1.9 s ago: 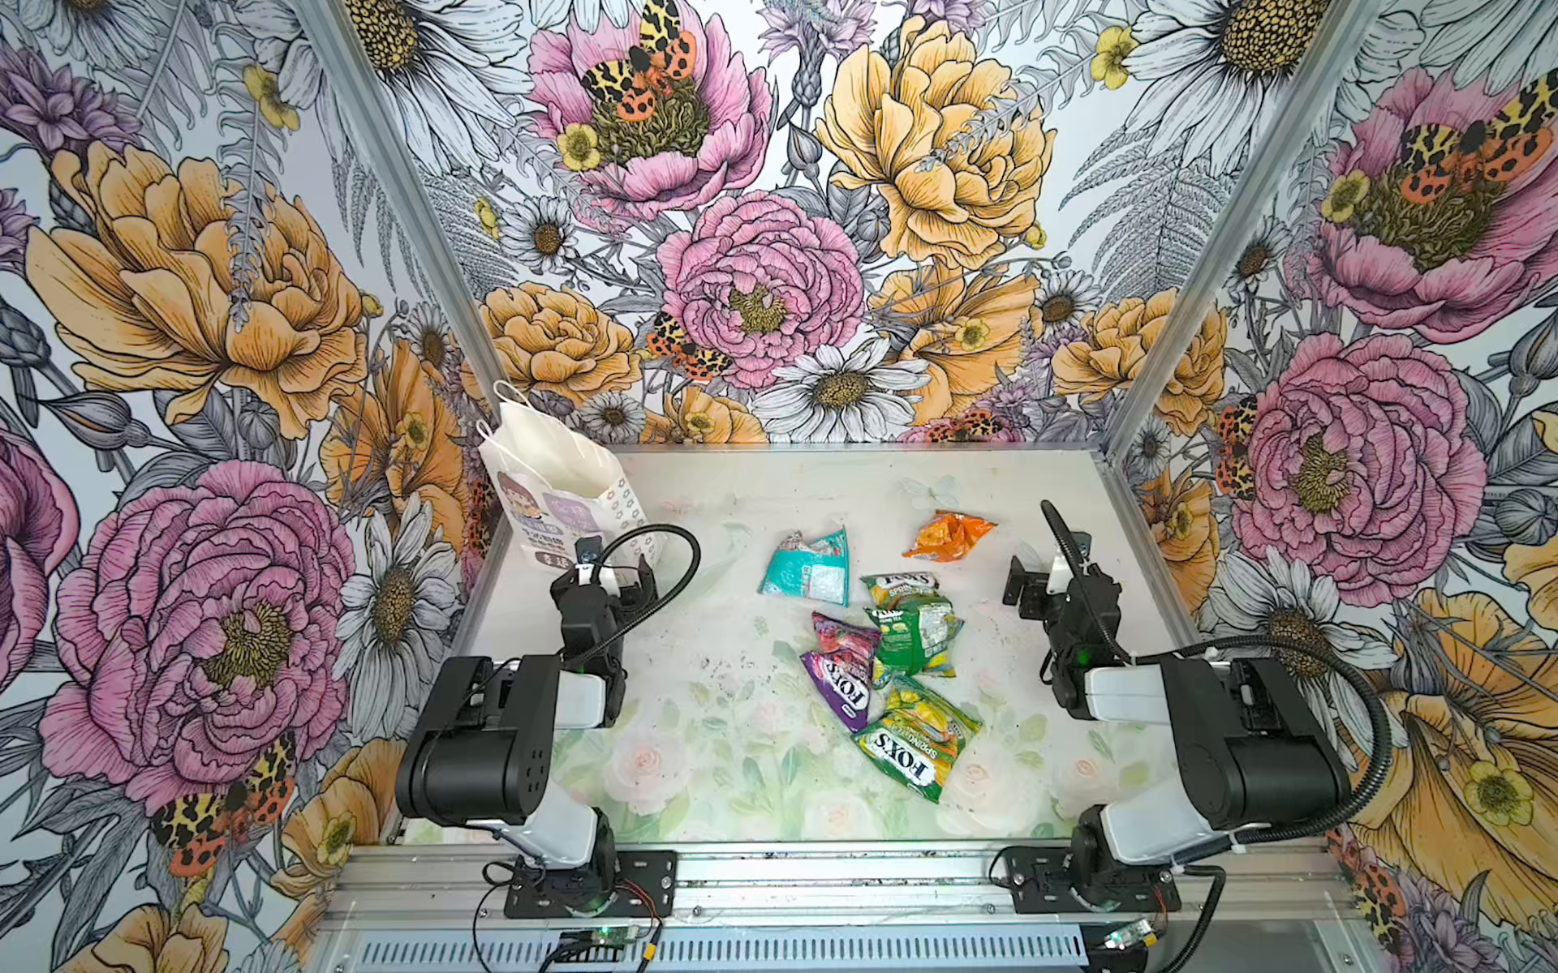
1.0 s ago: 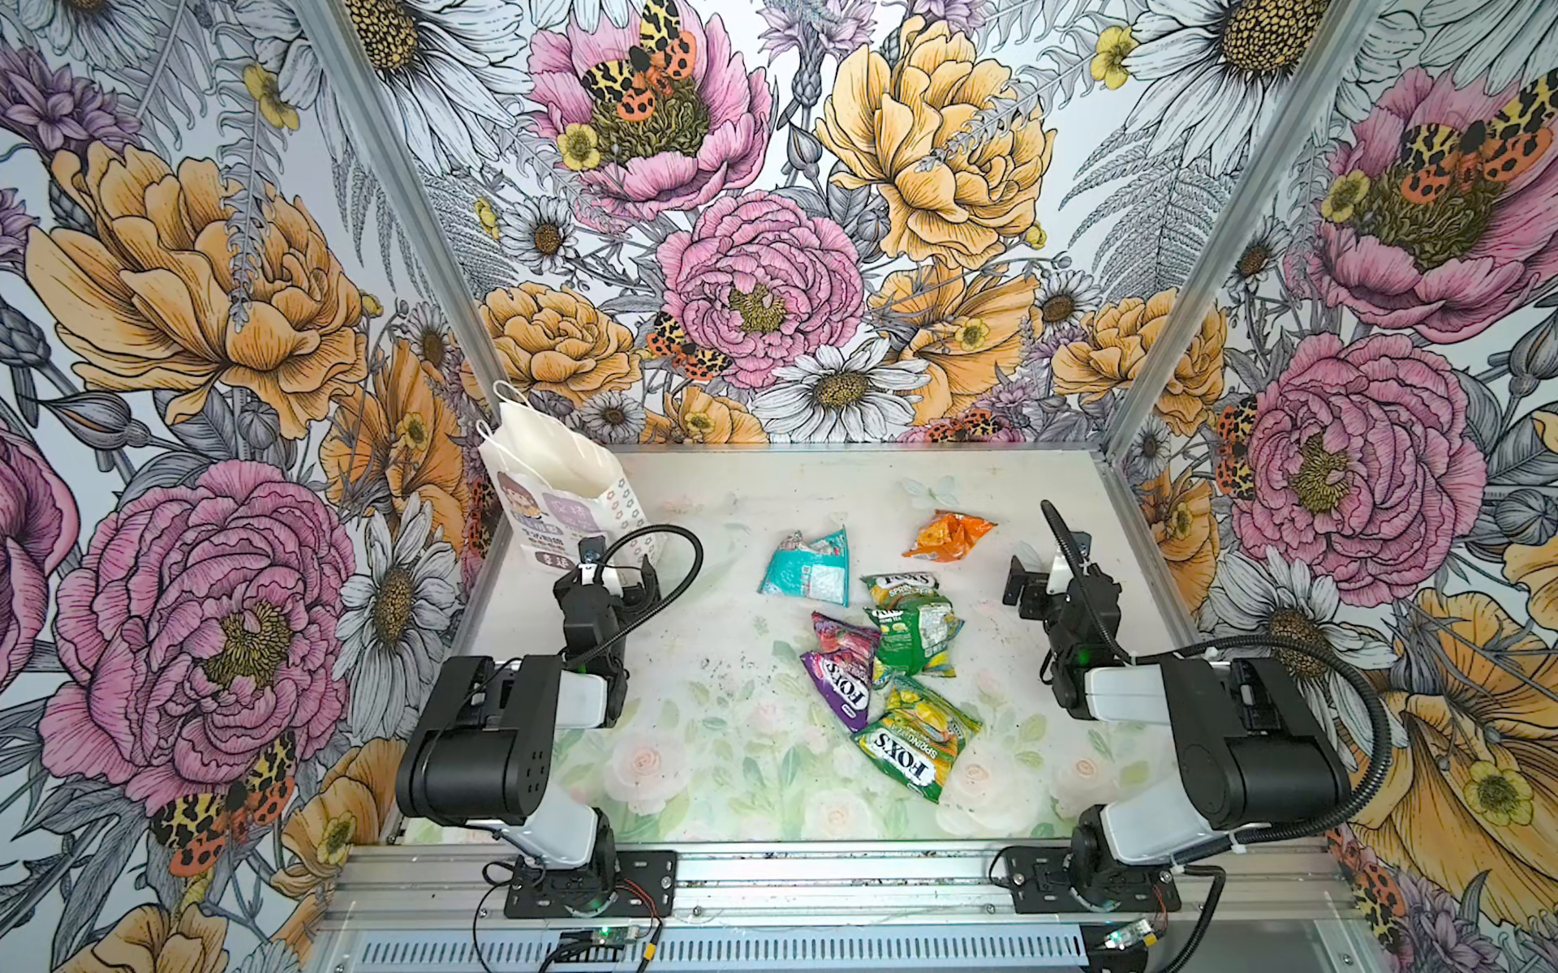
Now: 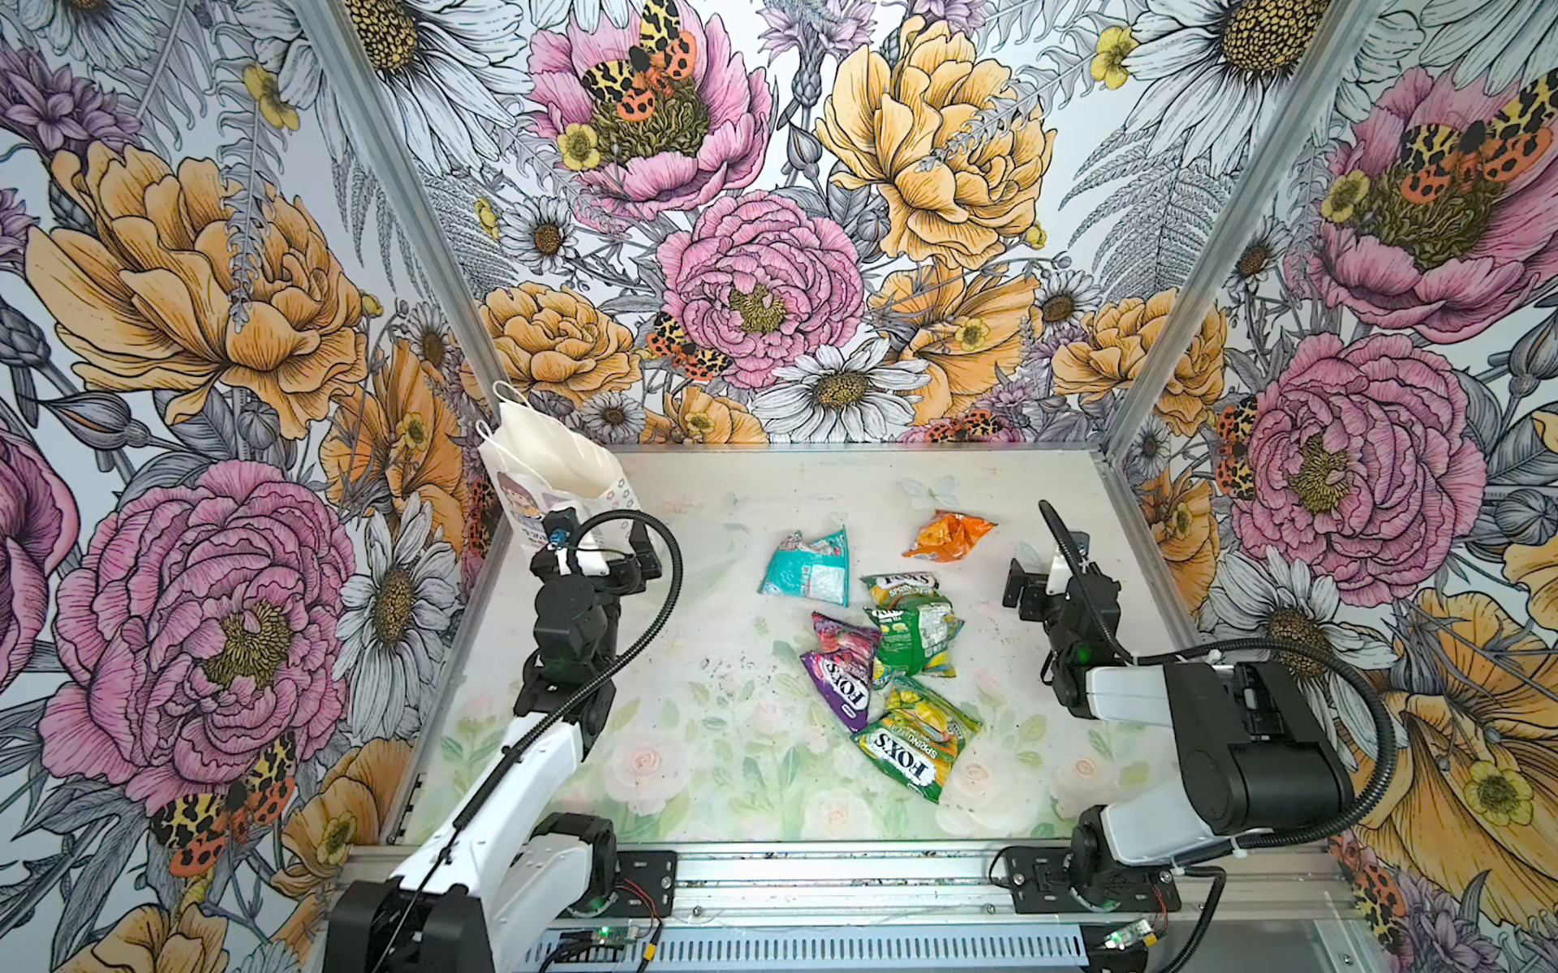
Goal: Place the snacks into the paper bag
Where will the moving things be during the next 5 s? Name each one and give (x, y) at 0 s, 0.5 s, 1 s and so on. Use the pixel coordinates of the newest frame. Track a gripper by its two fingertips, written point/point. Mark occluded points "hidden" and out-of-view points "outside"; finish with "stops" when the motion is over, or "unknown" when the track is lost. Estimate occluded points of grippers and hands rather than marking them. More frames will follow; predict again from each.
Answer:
robot's left gripper: (571, 528)/(640, 515) (544, 559)/(587, 509) (541, 510)/(577, 450) (540, 530)/(573, 469) (551, 502)/(582, 441) (550, 500)/(580, 440) (550, 509)/(582, 450) (553, 512)/(582, 458) (554, 514)/(582, 463) stops
robot's right gripper: (1014, 562)/(1077, 568) (995, 505)/(1055, 499) (933, 474)/(985, 462) (902, 490)/(951, 481) (902, 518)/(951, 509) (907, 528)/(958, 518) (903, 535)/(954, 523) (900, 540)/(949, 528) stops

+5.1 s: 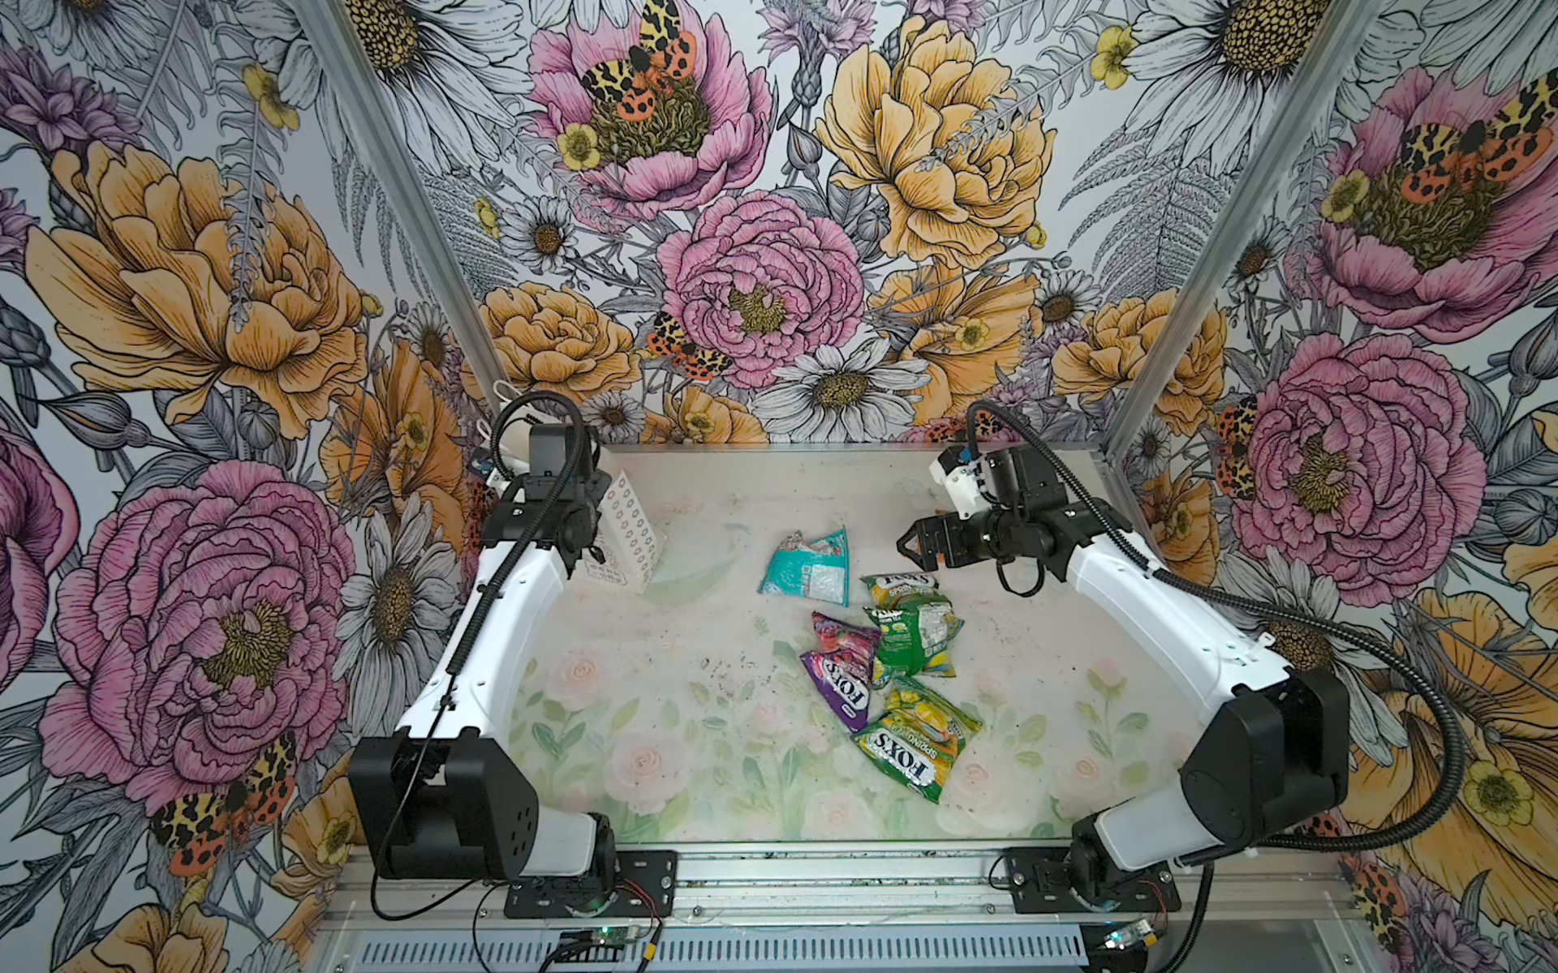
white patterned paper bag: (565, 496) (565, 496) (565, 496) (565, 496) (565, 496) (570, 491) (599, 491) (672, 479) (701, 489) (703, 500) (710, 525)
robot's left gripper: (559, 510)/(579, 473) (559, 517)/(576, 486) (557, 513)/(570, 487) (557, 509)/(566, 491) (560, 503)/(565, 495) (568, 496)/(568, 495) (596, 491)/(596, 490) (659, 468)/(660, 468) (679, 488)/(679, 487) (654, 504)/(654, 503) (661, 530)/(662, 530)
robot's right gripper: (899, 547)/(947, 535) (899, 548)/(947, 536) (898, 549)/(946, 538) (898, 548)/(945, 537) (898, 547)/(945, 536) (897, 550)/(943, 540) (897, 550)/(943, 540) (896, 548)/(943, 543) (890, 545)/(938, 548) (823, 546)/(875, 553) (815, 556)/(867, 564)

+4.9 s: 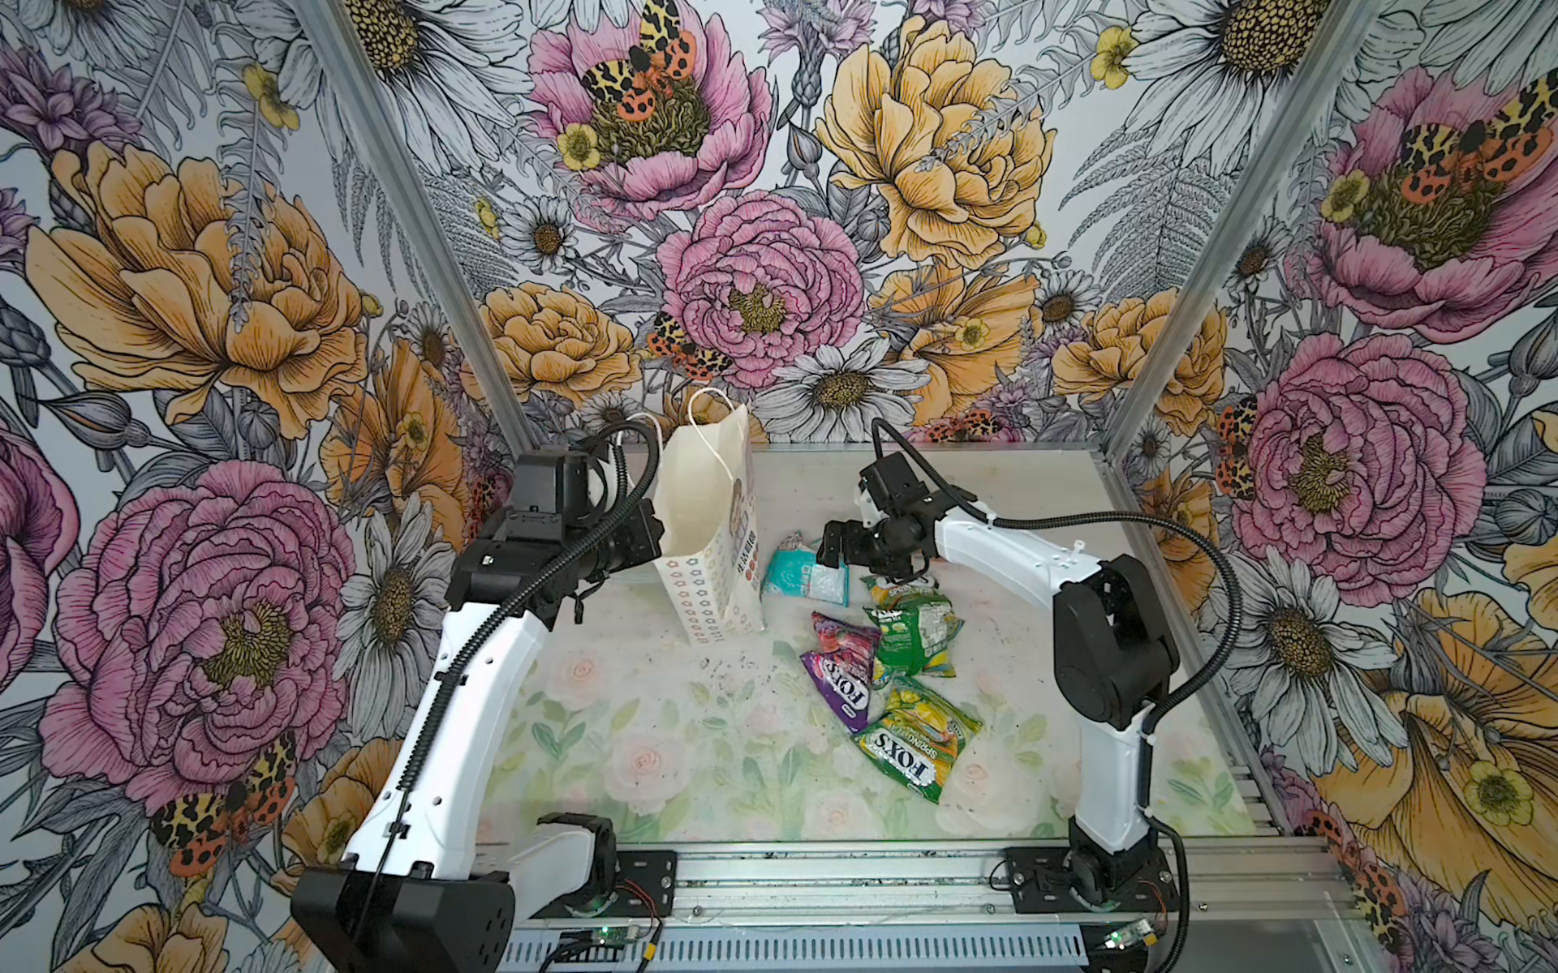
teal snack packet: (811, 569) (811, 569) (807, 565) (808, 557) (821, 528) (837, 467) (849, 400) (837, 545) (866, 543) stops
robot's right gripper: (819, 559)/(871, 567) (808, 559)/(855, 566) (819, 562)/(835, 565) (829, 558)/(829, 558) (838, 523)/(838, 523) (850, 450)/(850, 450) (866, 370)/(866, 370) (857, 326)/(857, 326) (839, 367)/(839, 367) (845, 390)/(872, 384) (868, 461)/(902, 438)

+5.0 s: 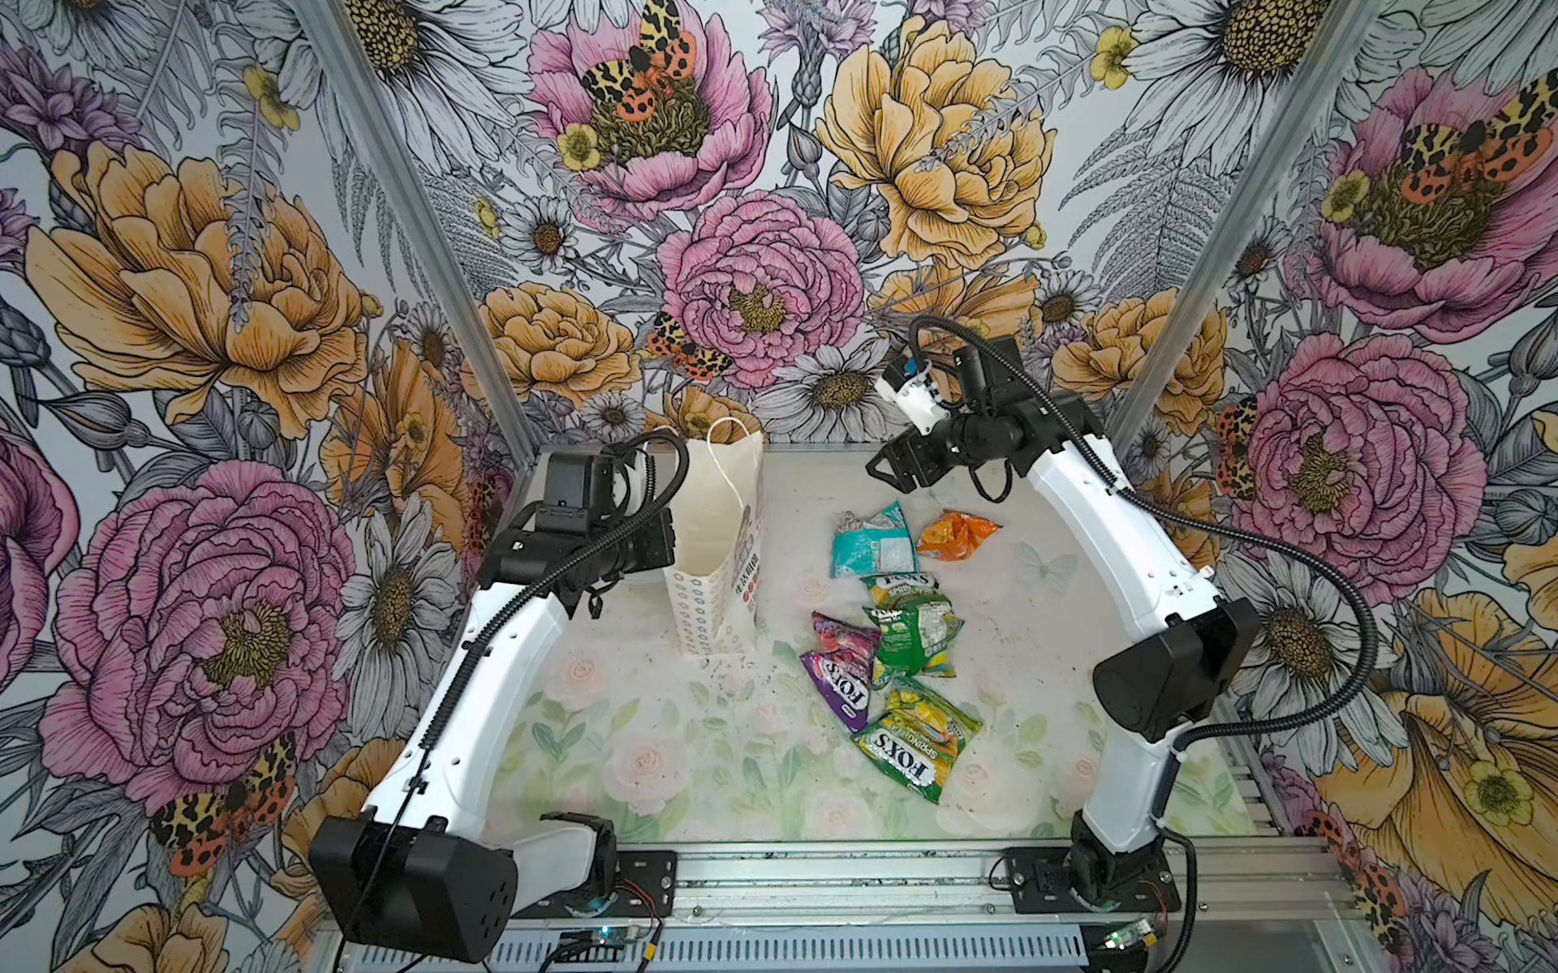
green Fox's candy packet: (913, 637) (913, 637) (913, 637) (913, 637) (913, 637) (910, 637) (902, 632) (888, 582) (865, 481) (842, 379) (786, 339)
robot's right gripper: (870, 468)/(903, 443) (902, 541)/(939, 513) (924, 576)/(984, 573) (917, 638)/(976, 648) (892, 633)/(950, 638) (884, 642)/(944, 639) (888, 634)/(932, 631) (903, 627)/(914, 626) (907, 579)/(912, 579) (872, 409)/(875, 408) (773, 336)/(775, 336)

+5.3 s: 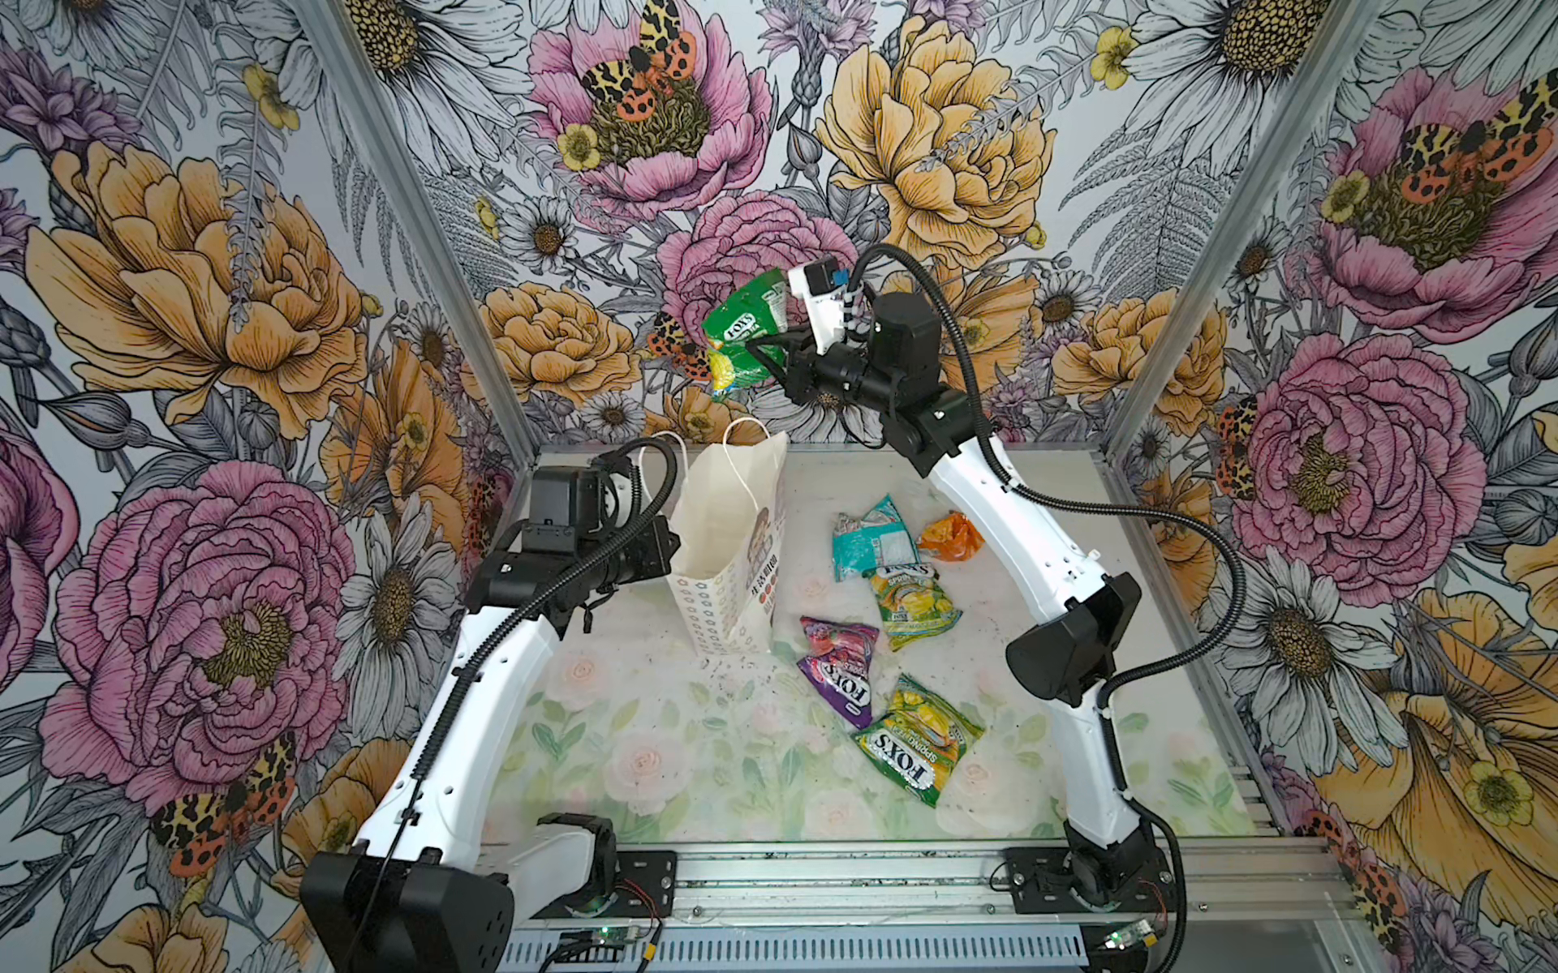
green Fox's candy packet: (747, 333) (731, 377) (731, 423) (733, 442) (733, 457) (730, 504) (723, 550) stops
robot's right gripper: (754, 338)/(755, 338) (737, 375)/(737, 375) (736, 434)/(736, 433) (746, 433)/(746, 433) (741, 462)/(741, 462) (756, 483)/(757, 483) (751, 484)/(766, 466) (788, 489)/(815, 457) (869, 601)/(914, 581) (888, 670)/(949, 676) (841, 654)/(898, 664)

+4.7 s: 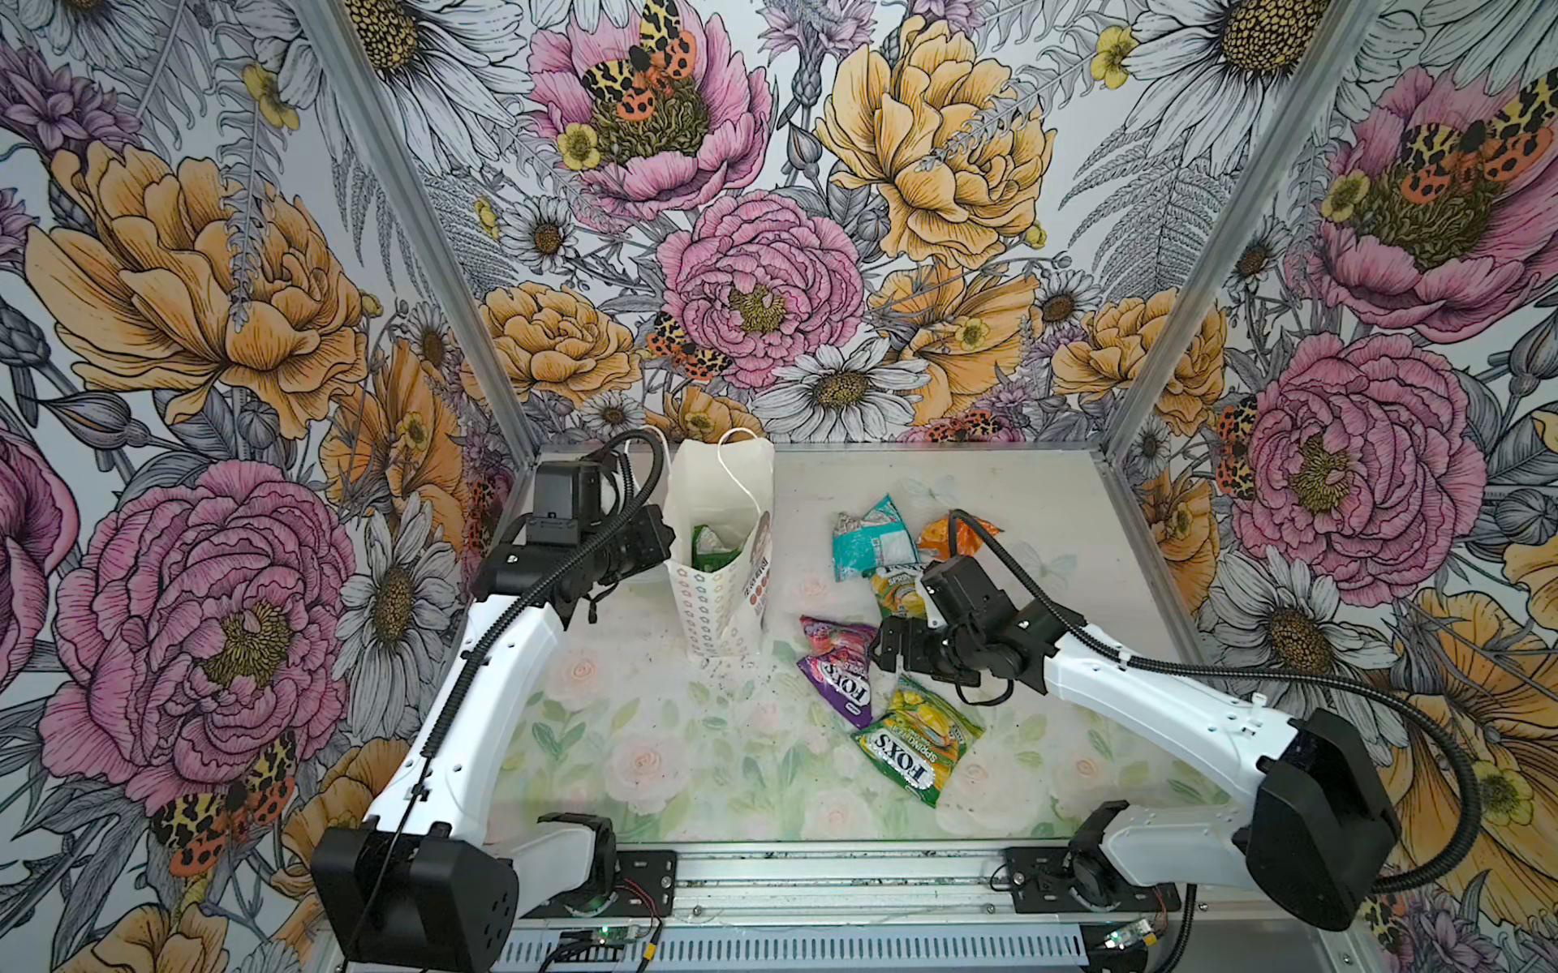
purple Fox's candy packet: (837, 669) (837, 669) (837, 671) (835, 664) (823, 611) (796, 472) (713, 421) (681, 455) (697, 482) stops
robot's right gripper: (869, 654)/(927, 665) (828, 654)/(885, 664) (819, 663)/(866, 668) (837, 658)/(844, 659) (826, 614)/(828, 613) (806, 476)/(806, 476) (706, 402)/(706, 402) (677, 446)/(677, 446) (702, 481)/(702, 481) (718, 489)/(718, 489) (721, 484)/(721, 484)

